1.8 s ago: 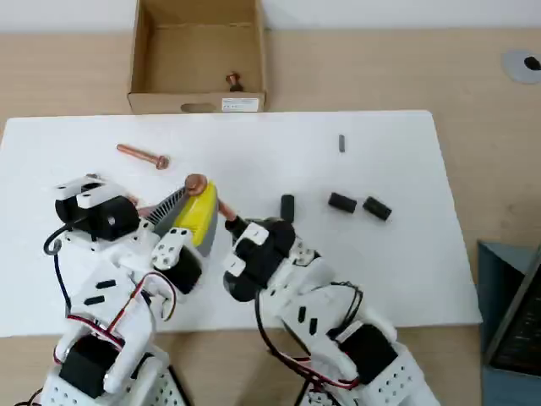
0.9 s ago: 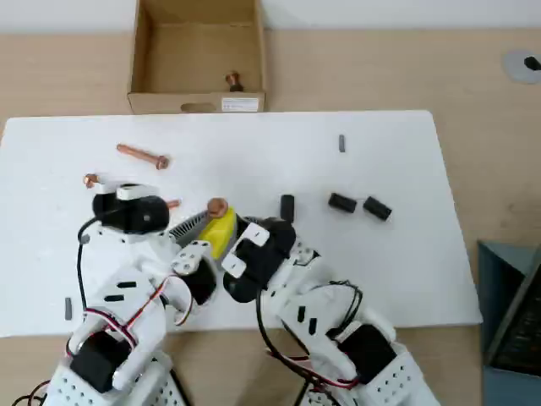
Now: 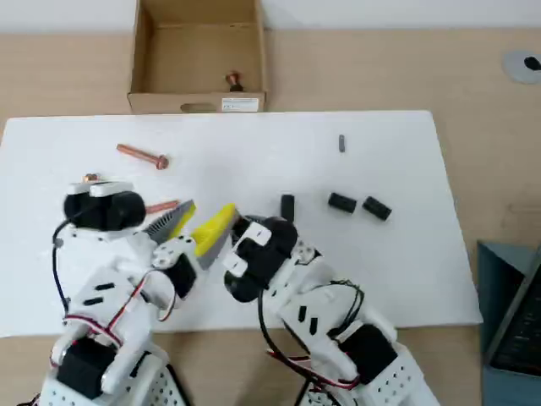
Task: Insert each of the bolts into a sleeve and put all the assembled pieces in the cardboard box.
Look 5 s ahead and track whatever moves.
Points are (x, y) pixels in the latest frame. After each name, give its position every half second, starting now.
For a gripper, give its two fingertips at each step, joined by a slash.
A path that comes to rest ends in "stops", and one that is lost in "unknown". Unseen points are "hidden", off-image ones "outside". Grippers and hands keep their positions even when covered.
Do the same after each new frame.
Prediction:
copper bolt: hidden (272, 215) hidden hidden hidden hidden hidden hidden (249, 85) hidden (249, 85)
black sleeve: (243, 229) (271, 214) hidden hidden hidden hidden hidden hidden hidden hidden (250, 90)
copper bolt in black sleeve: (236, 87) (236, 87) (236, 87) hidden hidden hidden hidden (225, 106) stops
left gripper: (193, 201)/(233, 204) (129, 181)/(134, 181) (117, 217)/(123, 221) (113, 221)/(120, 224) stops
right gripper: (235, 234)/(246, 217) (264, 219)/(280, 210) (270, 148)/(287, 142) (250, 105)/(266, 99) (234, 72)/(250, 67) (235, 81)/(251, 78) (235, 85)/(255, 80) (237, 80)/(260, 74) (251, 82)/(273, 75) (269, 126)/(292, 120) (274, 187)/(298, 181)

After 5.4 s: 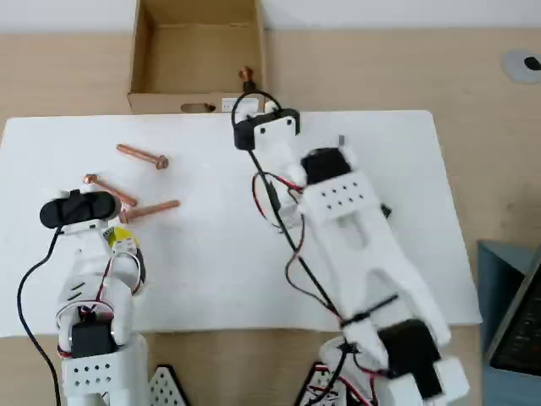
black sleeve: hidden hidden (287, 208) (288, 208) (291, 210) hidden hidden hidden (378, 218) (374, 220) (373, 234)
left gripper: (111, 224)/(118, 227) (111, 224)/(118, 227) (111, 224)/(118, 227) (111, 224)/(118, 227) (111, 224)/(118, 227) (111, 224)/(118, 227) (111, 224)/(118, 227) (111, 221)/(119, 222) (112, 218)/(121, 217) (91, 197)/(102, 191) (91, 188)/(102, 176)
right gripper: (272, 195)/(298, 190) (274, 204)/(299, 199) (276, 209)/(300, 205) (278, 211)/(300, 207) (285, 205)/(301, 202) (297, 174)/(314, 170) (309, 143)/(326, 139) (332, 166)/(349, 164) (357, 203)/(375, 203) (366, 222)/(385, 223) (363, 236)/(382, 236)

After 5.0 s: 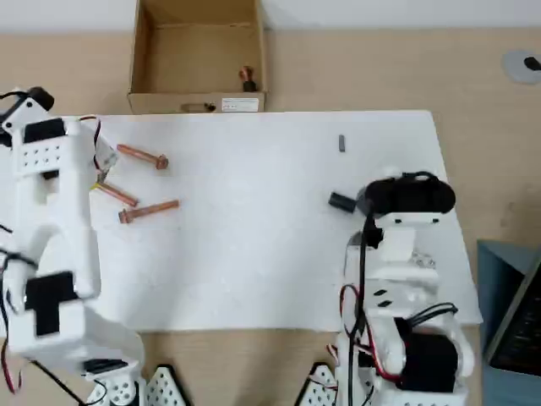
copper bolt: (111, 190) (112, 189) (113, 189) (113, 187) (132, 168) (131, 181) (123, 185) (149, 187) (173, 189) (179, 185) (185, 181)
black sleeve: (373, 234) (373, 235) (373, 236) (373, 236) (374, 237) (370, 236) (360, 228) hidden hidden hidden (237, 217)
copper bolt: (149, 211) (149, 211) (149, 211) (149, 211) (153, 223) (153, 222) (153, 221) (153, 221) (153, 221) hidden hidden
left gripper: (91, 188)/(102, 176) (93, 187)/(103, 176) (94, 187)/(103, 177) (96, 186)/(104, 176) (113, 163)/(122, 154) (114, 168)/(124, 160) (108, 173)/(121, 166) (134, 174)/(148, 169) (156, 174)/(171, 169) (160, 172)/(176, 166) (163, 170)/(182, 164)
right gripper: (363, 236)/(382, 236) (363, 236)/(382, 236) (363, 237)/(382, 237) (363, 237)/(382, 237) (365, 238)/(383, 238) (362, 238)/(380, 237) (352, 231)/(370, 228) (310, 226)/(327, 220) (273, 225)/(288, 215) (254, 225)/(269, 212) (236, 225)/(249, 210)

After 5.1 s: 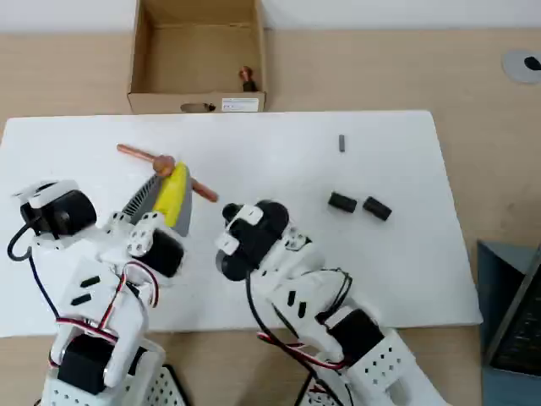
copper bolt: (186, 180) (195, 186) (205, 192) (217, 200) (235, 215) (234, 223) (252, 212) hidden hidden hidden hidden
left gripper: (164, 169)/(183, 163) (174, 175)/(192, 169) (183, 180)/(202, 175) (196, 187)/(214, 184) (214, 198)/(235, 198) (212, 188)/(243, 196) (167, 163)/(179, 167) (134, 188)/(142, 191) (116, 211)/(122, 212) (120, 222)/(126, 223) (120, 222)/(126, 223)
right gripper: (232, 225)/(245, 210) (232, 224)/(245, 208) (232, 223)/(244, 206) (232, 221)/(244, 204) (233, 221)/(246, 204) (235, 227)/(249, 209) (249, 221)/(262, 206) (302, 186)/(318, 178) (324, 135)/(342, 131) (287, 83)/(304, 79) (246, 81)/(262, 79)

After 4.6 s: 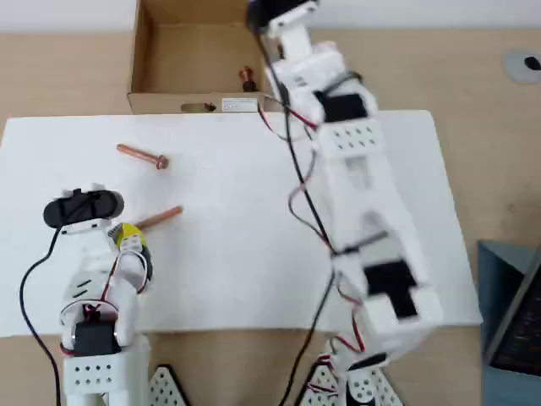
right gripper: (276, 79)/(292, 75) (238, 81)/(254, 79) (234, 85)/(250, 84) (239, 78)/(257, 78) (244, 71)/(264, 72) (257, 70)/(279, 69) (362, 113)/(385, 112) (380, 178)/(403, 180) (377, 206)/(398, 215) (369, 210)/(387, 224) (364, 207)/(380, 224)

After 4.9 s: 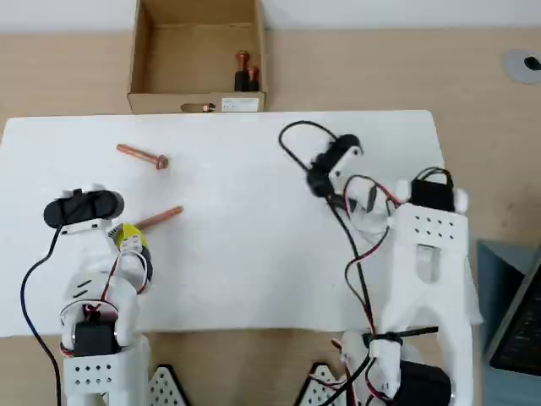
black sleeve: hidden hidden hidden hidden hidden hidden hidden hidden hidden (413, 200) (418, 218)
left gripper: (120, 223)/(126, 224) (120, 223)/(126, 224) (120, 223)/(126, 224) (120, 223)/(126, 224) (120, 223)/(126, 224) (120, 223)/(126, 224) (120, 223)/(126, 224) (120, 223)/(126, 224) (120, 223)/(126, 224) (116, 217)/(122, 217) (113, 195)/(120, 194)
right gripper: (363, 209)/(379, 225) (369, 200)/(384, 219) (371, 198)/(384, 218) (371, 197)/(383, 218) (373, 197)/(383, 217) (376, 199)/(386, 217) (382, 202)/(391, 216) (380, 190)/(390, 204) (383, 169)/(397, 178) (396, 186)/(414, 189) (408, 220)/(427, 223)

